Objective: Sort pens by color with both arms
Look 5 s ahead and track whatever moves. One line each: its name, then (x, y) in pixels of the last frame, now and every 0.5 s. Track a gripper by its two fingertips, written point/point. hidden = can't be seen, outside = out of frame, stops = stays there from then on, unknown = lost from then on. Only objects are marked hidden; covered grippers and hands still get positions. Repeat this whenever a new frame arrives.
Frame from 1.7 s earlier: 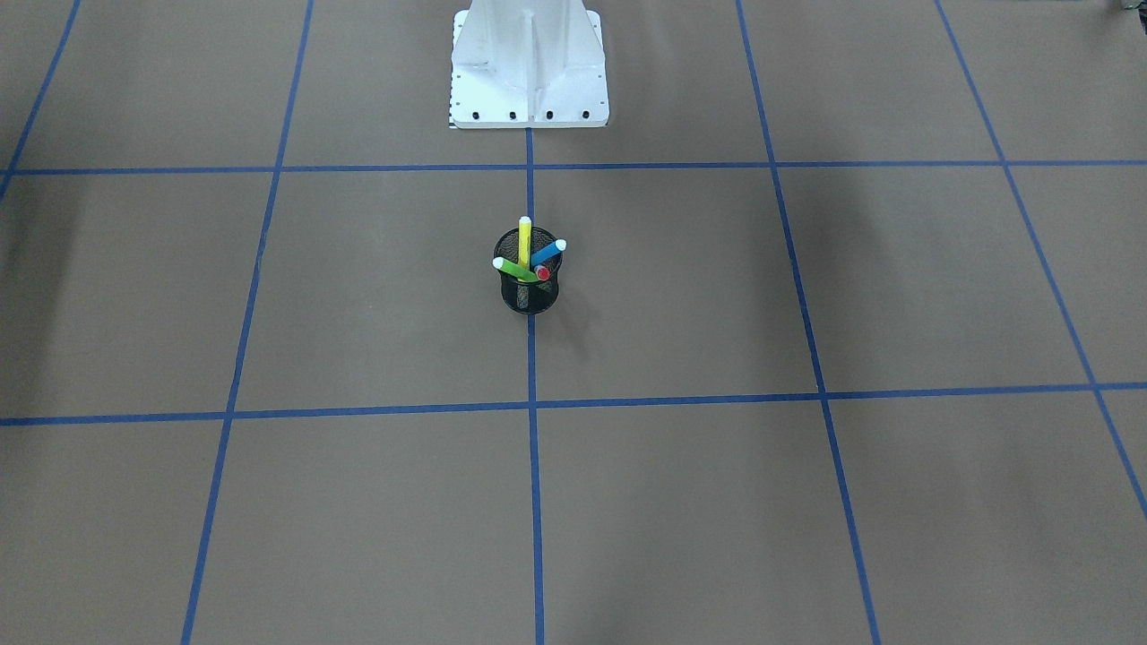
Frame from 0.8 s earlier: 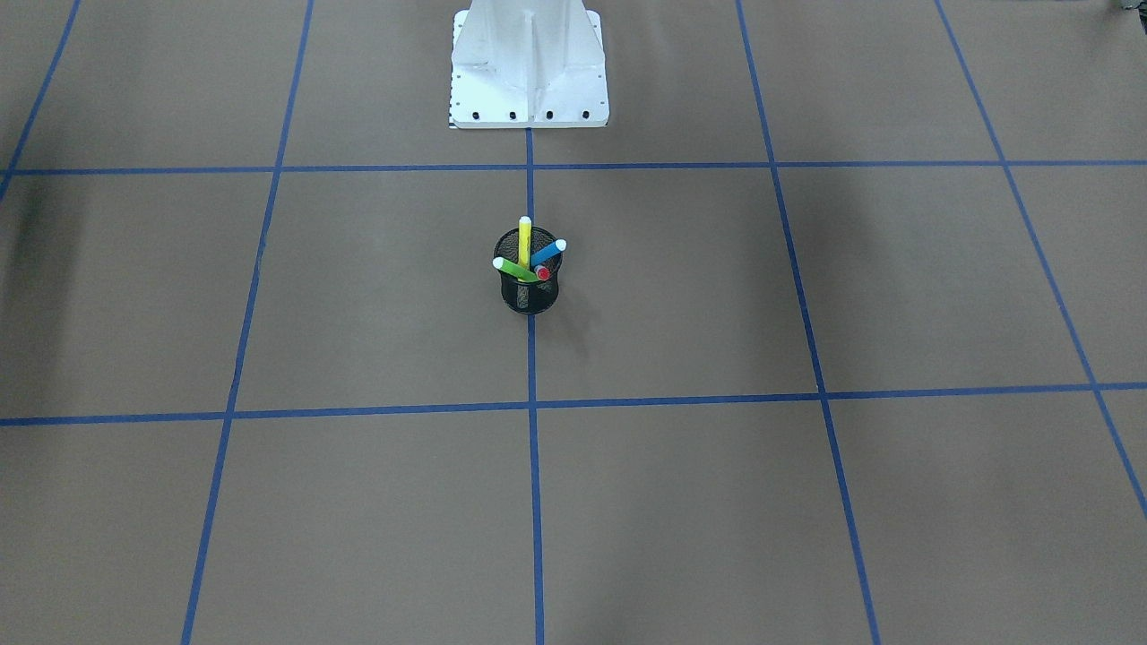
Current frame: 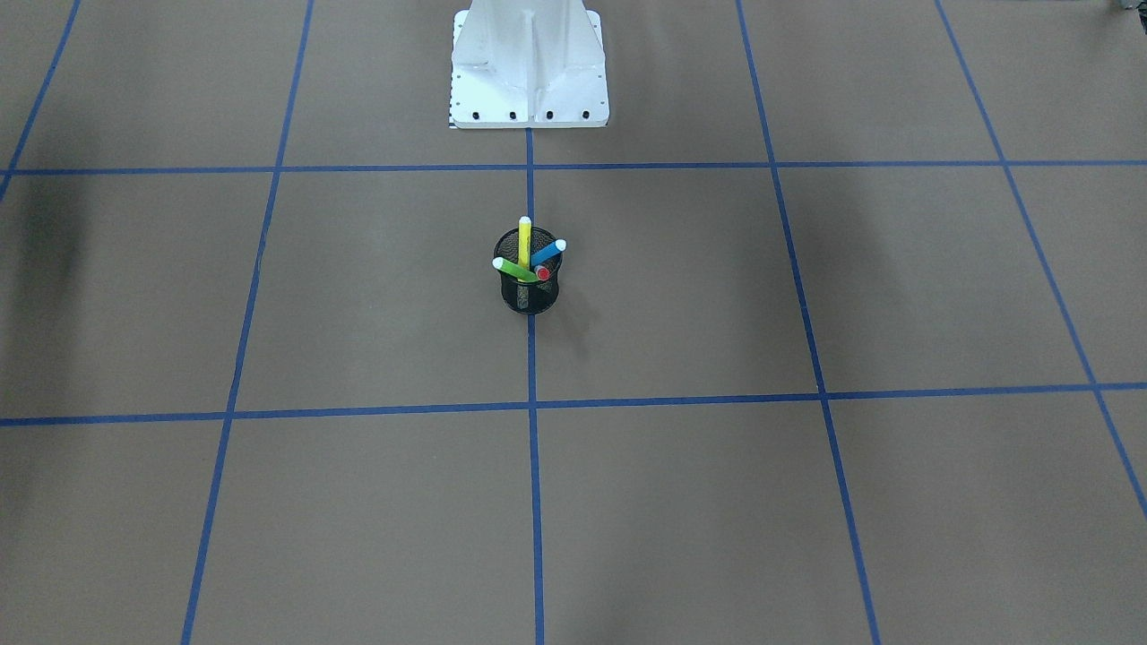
robot's left gripper: outside outside outside outside/(1102, 306) stops
robot's right gripper: outside (29, 331)/outside (223, 292)/(146, 326) (381, 245)/(303, 266) (483, 213)/(407, 215) (569, 230)/(497, 221) (610, 245)/(549, 231) (593, 254)/(549, 243) (580, 261)/(543, 251) (570, 254)/(545, 247) (563, 253)/(544, 248)

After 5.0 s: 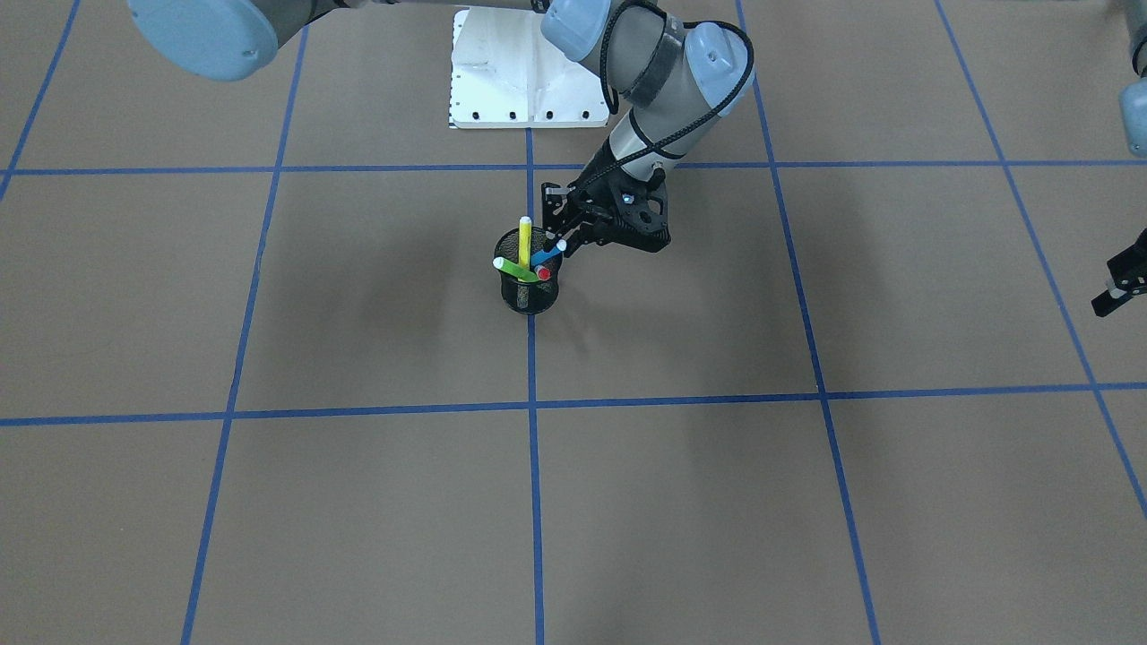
blue pen: (536, 262) (537, 258) (540, 242) (543, 218) (493, 317) (439, 425) (401, 498) (382, 523) (373, 535) stops
robot's left gripper: outside/(1098, 313) outside/(1098, 313) outside/(1098, 313) outside/(1098, 313) outside/(1098, 313) outside/(1097, 314) outside/(1088, 315) outside/(1084, 316) outside/(1083, 317) outside/(1079, 317) (1138, 344)/(1064, 319)
robot's right gripper: (563, 253)/(544, 248) (562, 248)/(550, 246) (559, 226)/(547, 224) (563, 200)/(548, 197) (507, 240)/(490, 237) (442, 377)/(425, 376) (394, 499)/(377, 499) (368, 529)/(351, 528) (391, 513)/(361, 513) (416, 504)/(364, 505) (434, 470)/(359, 469)

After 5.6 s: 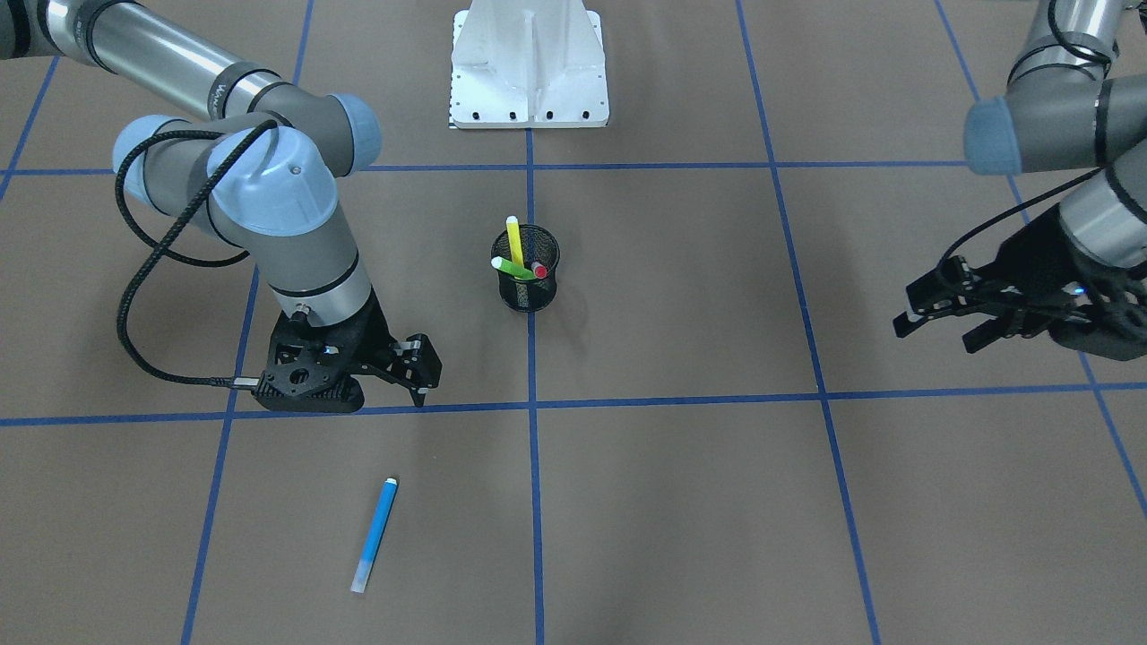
red and white marker: (530, 274) (530, 274) hidden hidden hidden hidden hidden hidden (536, 263) (537, 258) (538, 251)
robot's left gripper: (962, 347)/(897, 331) (787, 324)/(715, 319) (656, 292)/(580, 295) (580, 298)/(505, 306) (559, 288)/(509, 293) (555, 277)/(520, 282) (553, 274)/(526, 277) (548, 271)/(530, 273) (548, 263)/(535, 264) (560, 218)/(546, 218) (564, 201)/(549, 199)
robot's right gripper: (419, 402)/(343, 400) (361, 366)/(281, 371) (322, 352)/(242, 363) stops

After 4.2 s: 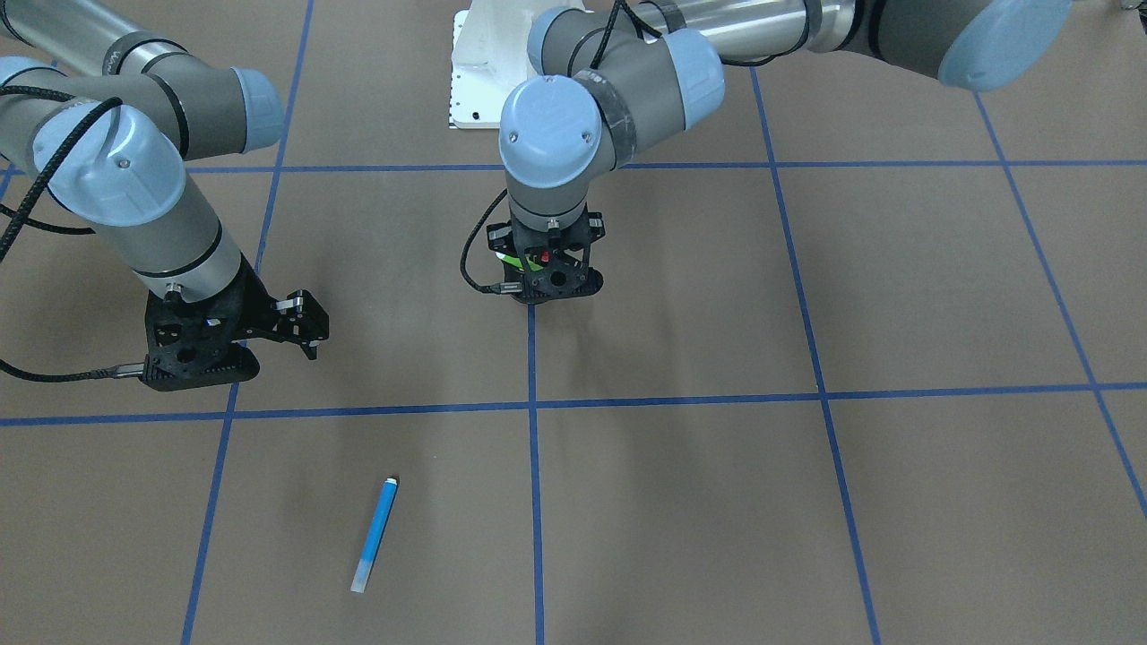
red and white marker: (536, 263) (537, 256) (539, 248) (524, 315) (489, 444) (459, 517) (453, 513) (446, 510) (439, 505) (429, 492) (425, 486)
robot's left gripper: (553, 248)/(540, 249) (561, 205)/(546, 205) (562, 215)/(546, 212) (541, 294)/(525, 290) (526, 421)/(510, 417) (482, 497)/(466, 495) (461, 517)/(446, 516) (449, 514)/(434, 514) (459, 508)/(418, 506) (460, 500)/(404, 497) (453, 481)/(379, 471)
robot's right gripper: (312, 354)/(231, 365) (313, 353)/(233, 364) (313, 353)/(233, 364) (308, 350)/(229, 363) (276, 336)/(196, 353) (239, 326)/(159, 347) (222, 318)/(142, 339) stops

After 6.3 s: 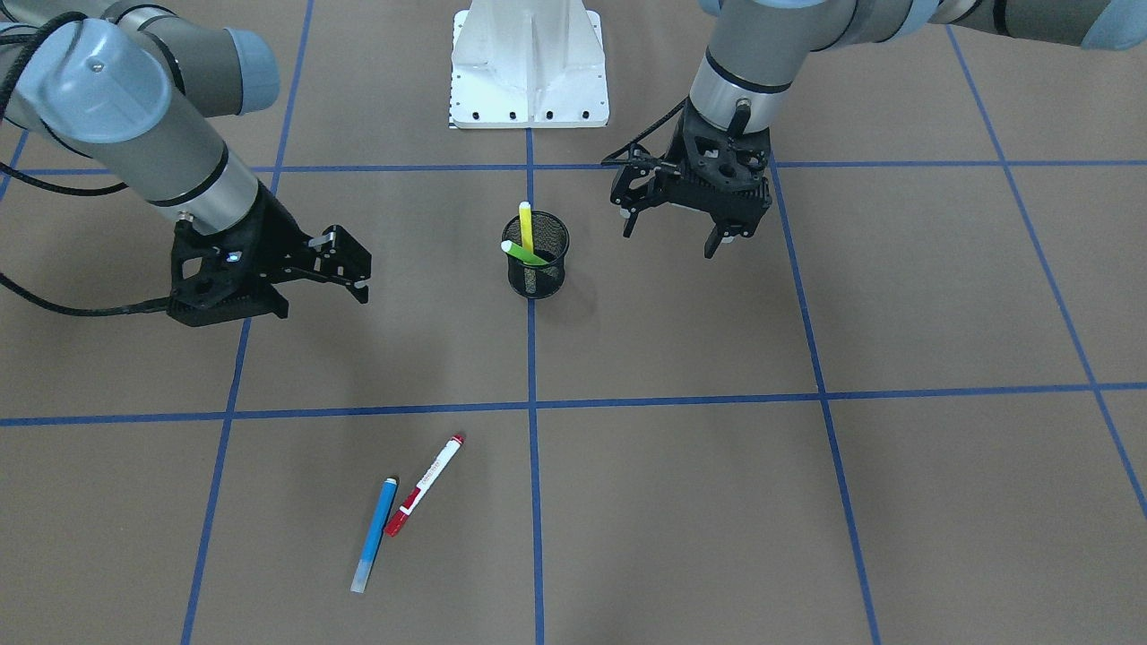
robot's left gripper: (702, 255)/(628, 235) (724, 242)/(653, 218) (731, 244)/(660, 219) (729, 242)/(658, 217) stops
robot's right gripper: (359, 299)/(286, 313) (463, 267)/(397, 279) (512, 244)/(455, 255) (520, 241)/(476, 251) (523, 250)/(480, 260) (514, 252)/(483, 261) (514, 246)/(488, 254) (516, 245)/(491, 252) stops

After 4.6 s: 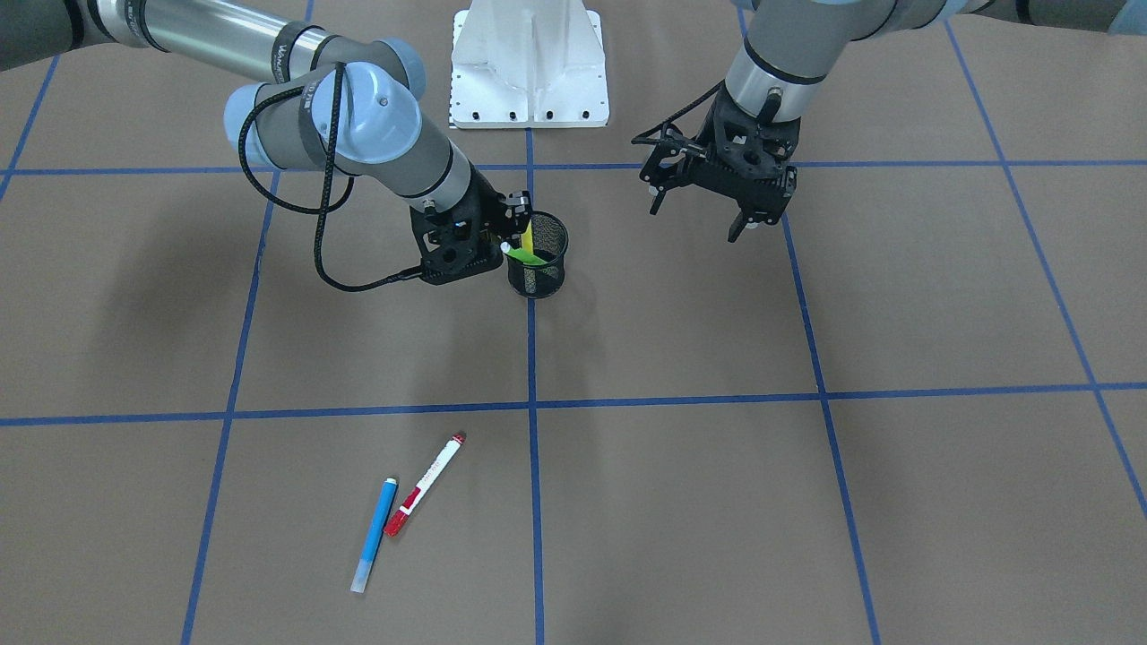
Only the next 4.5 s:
green pen: (529, 258) (529, 258) (532, 253) (541, 238) (527, 259) (499, 298) (478, 379) (478, 435) (491, 461) (500, 478)
robot's right gripper: (515, 243)/(501, 248) (517, 245)/(499, 250) (517, 243)/(505, 247) (526, 224)/(514, 228) (504, 191)/(491, 196) (478, 236)/(463, 240) (463, 357)/(446, 358) (465, 464)/(449, 459) (480, 506)/(465, 500) (505, 501)/(460, 484)

